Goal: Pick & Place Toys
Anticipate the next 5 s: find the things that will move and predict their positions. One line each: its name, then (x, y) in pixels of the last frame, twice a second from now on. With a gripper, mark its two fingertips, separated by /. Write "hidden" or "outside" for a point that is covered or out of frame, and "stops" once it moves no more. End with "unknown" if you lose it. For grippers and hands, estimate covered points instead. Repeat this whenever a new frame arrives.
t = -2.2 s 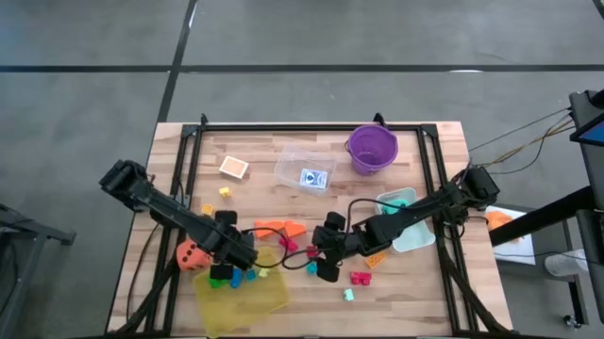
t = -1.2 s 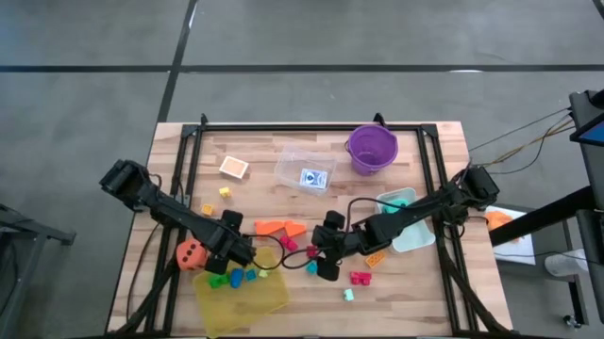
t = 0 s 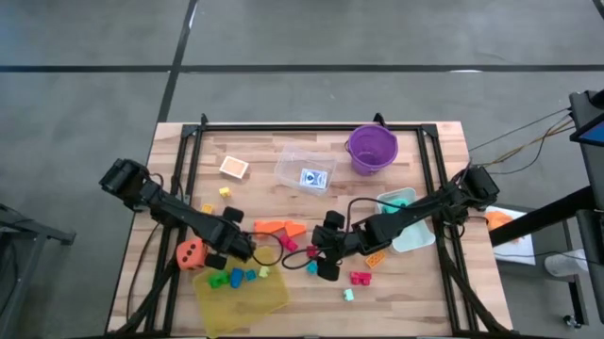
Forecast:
robot's left gripper: (230, 236)/(227, 242) (227, 235)/(227, 236) (226, 231)/(226, 231) (229, 228)/(229, 228) (221, 245)/(221, 245) (218, 290)/(218, 290) (227, 293)/(227, 293) stops

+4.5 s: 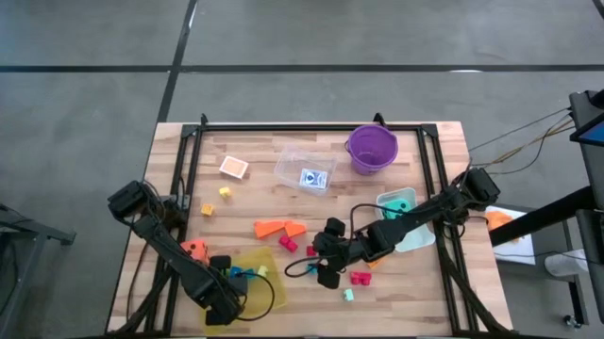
robot's left gripper: (225, 292)/(225, 292) (223, 294)/(223, 294) (223, 290)/(222, 300) (219, 286)/(217, 300) (221, 272)/(223, 286) (210, 217)/(220, 224) (199, 204)/(207, 206) (201, 205)/(211, 208) (203, 202)/(217, 207) (219, 188)/(231, 195) (217, 185)/(229, 193)
robot's right gripper: (309, 266)/(313, 245) (309, 266)/(313, 245) (309, 266)/(313, 245) (309, 266)/(313, 245) (308, 266)/(312, 246) (308, 267)/(312, 247) (307, 273)/(309, 251) stops

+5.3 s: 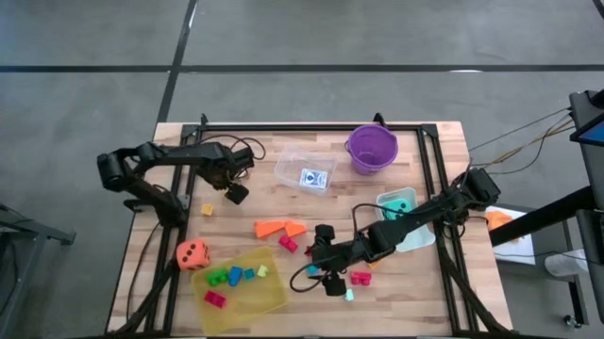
robot's left gripper: (219, 187)/(230, 195) (219, 189)/(227, 199) (221, 192)/(225, 196) (221, 193)/(225, 196) (229, 193)/(232, 197) (229, 234)/(232, 238) (224, 264)/(227, 269) (239, 281)/(240, 287) (246, 291)/(247, 296) (242, 290)/(243, 295) (241, 290)/(242, 296)

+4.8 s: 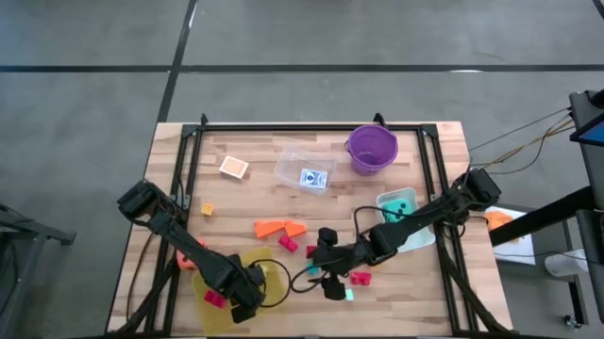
robot's left gripper: (241, 291)/(242, 296) (239, 289)/(241, 294) (237, 286)/(240, 294) (236, 282)/(241, 298) (234, 279)/(239, 295) (237, 272)/(242, 288) (257, 235)/(263, 251) (262, 228)/(268, 244) (264, 223)/(270, 239) stops
robot's right gripper: (309, 282)/(307, 260) (309, 282)/(307, 260) (309, 282)/(307, 260) (309, 282)/(307, 260) (309, 282)/(307, 260) (306, 276)/(307, 254) (321, 258)/(331, 242) (343, 255)/(355, 241) (344, 255)/(356, 241) (341, 256)/(352, 241) (345, 257)/(351, 248)

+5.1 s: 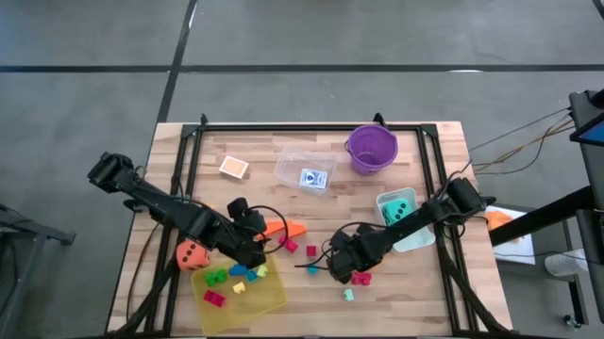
lime green toy brick: hidden hidden hidden hidden hidden (298, 229) (296, 229) (293, 229) (264, 240) (242, 257) hidden
robot's left gripper: (264, 222)/(270, 238) (264, 222)/(270, 238) (288, 234)/(295, 248) (297, 234)/(302, 246) (299, 227)/(305, 238) (302, 228)/(305, 234) (303, 231)/(304, 235) (296, 230)/(297, 234) (262, 239)/(263, 243) (240, 266)/(240, 271) (231, 287)/(231, 292)
robot's right gripper: (346, 256)/(351, 249) (341, 257)/(344, 250) (321, 248)/(323, 240) (306, 246)/(308, 237) (300, 237)/(302, 228) (297, 237)/(299, 228) (294, 243)/(297, 228) (293, 248)/(300, 225) (302, 250)/(312, 230) (301, 248)/(313, 229) (297, 251)/(308, 232)

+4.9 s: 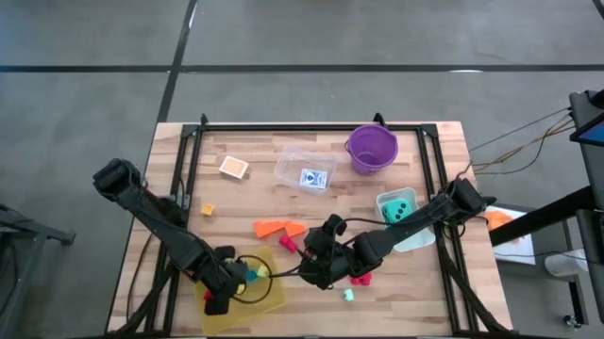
robot's left gripper: (232, 286)/(231, 291) (229, 283)/(229, 288) (226, 279)/(226, 284) (228, 280)/(228, 286) (228, 279)/(228, 286) (229, 280)/(228, 287) (227, 271)/(225, 289) (236, 263)/(236, 283) (251, 254)/(248, 276) stops
robot's right gripper: (298, 250)/(310, 231) (296, 255)/(306, 236) (295, 254)/(305, 234) (295, 253)/(305, 234) (295, 253)/(305, 234) (295, 253)/(305, 234) (295, 253)/(305, 234) (302, 258)/(314, 241) (310, 270)/(321, 253) (308, 272)/(319, 256) (308, 274)/(318, 260)

